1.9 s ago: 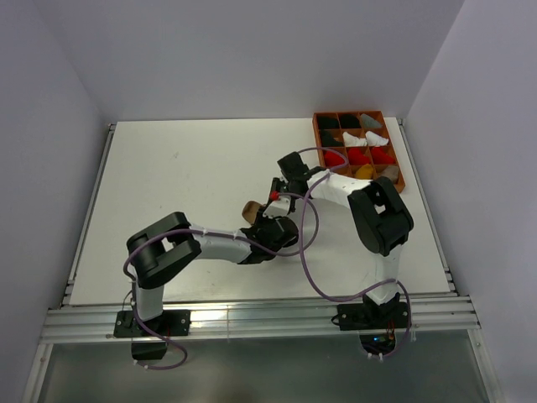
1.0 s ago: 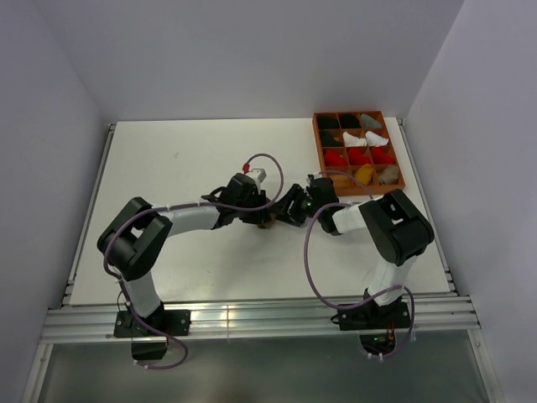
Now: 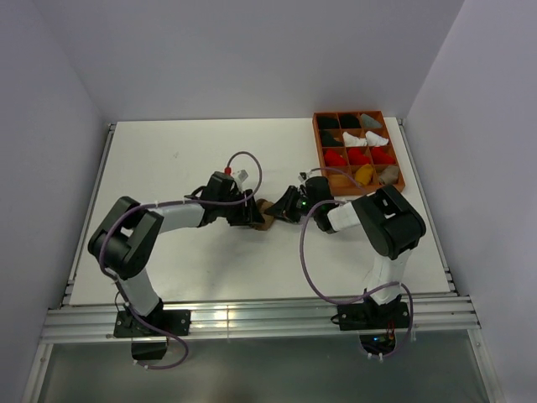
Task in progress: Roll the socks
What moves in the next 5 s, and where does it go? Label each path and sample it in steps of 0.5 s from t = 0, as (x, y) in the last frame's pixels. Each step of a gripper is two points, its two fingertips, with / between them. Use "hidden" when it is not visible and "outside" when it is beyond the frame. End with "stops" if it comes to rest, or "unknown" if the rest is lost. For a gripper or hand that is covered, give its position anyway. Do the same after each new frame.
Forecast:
brown sock: (263, 215) hidden hidden (266, 212) hidden (258, 218) (257, 217) stops
robot's left gripper: (252, 223)/(264, 221) (252, 222)/(268, 226) (257, 221)/(272, 226) (259, 222)/(268, 224) (258, 223)/(266, 224) (257, 223)/(264, 223) (257, 223)/(262, 221) (254, 223)/(261, 220) (251, 226)/(256, 224) stops
robot's right gripper: (267, 212)/(269, 213) (267, 212)/(270, 214) (267, 214)/(270, 216) (264, 213)/(271, 217) (262, 212)/(272, 219) (257, 210)/(267, 215) (253, 208)/(265, 212) (245, 204)/(256, 205) (242, 209)/(254, 208) (242, 215)/(254, 214) (244, 218)/(252, 216)

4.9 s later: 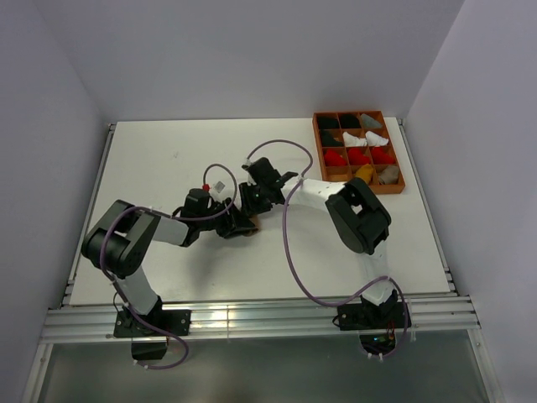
brown sock: (250, 222) (285, 203) (319, 185) (340, 175) (339, 178) stops
robot's left gripper: (247, 230)/(253, 225) (216, 218)/(228, 212) (170, 202)/(191, 192) (134, 217)/(157, 203) stops
robot's right gripper: (243, 218)/(251, 216) (259, 219)/(268, 217) (314, 176)/(324, 176) (344, 159)/(353, 161) (338, 170)/(346, 172) (339, 176)/(347, 179) (337, 178)/(345, 181) (333, 179)/(348, 184) (337, 174)/(352, 180) (337, 181)/(347, 185) (338, 182)/(346, 185)

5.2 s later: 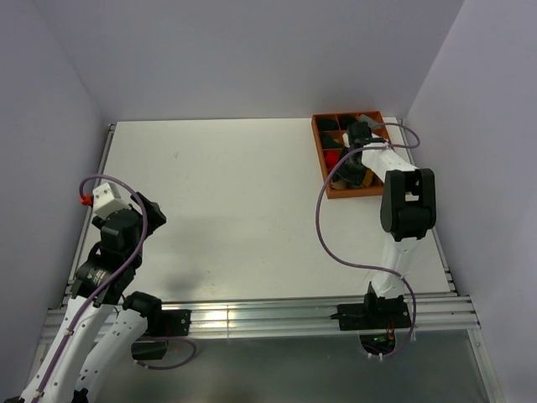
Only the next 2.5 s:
robot's left gripper: (132, 218)/(155, 204) (124, 216)/(149, 202) (97, 205)/(127, 190) (83, 224)/(115, 207) (94, 226)/(124, 209) (101, 224)/(130, 207)
robot's right gripper: (335, 181)/(348, 187) (355, 141)/(373, 151) (420, 168)/(450, 185) (409, 207)/(439, 219) (400, 207)/(430, 218) (398, 206)/(429, 215)

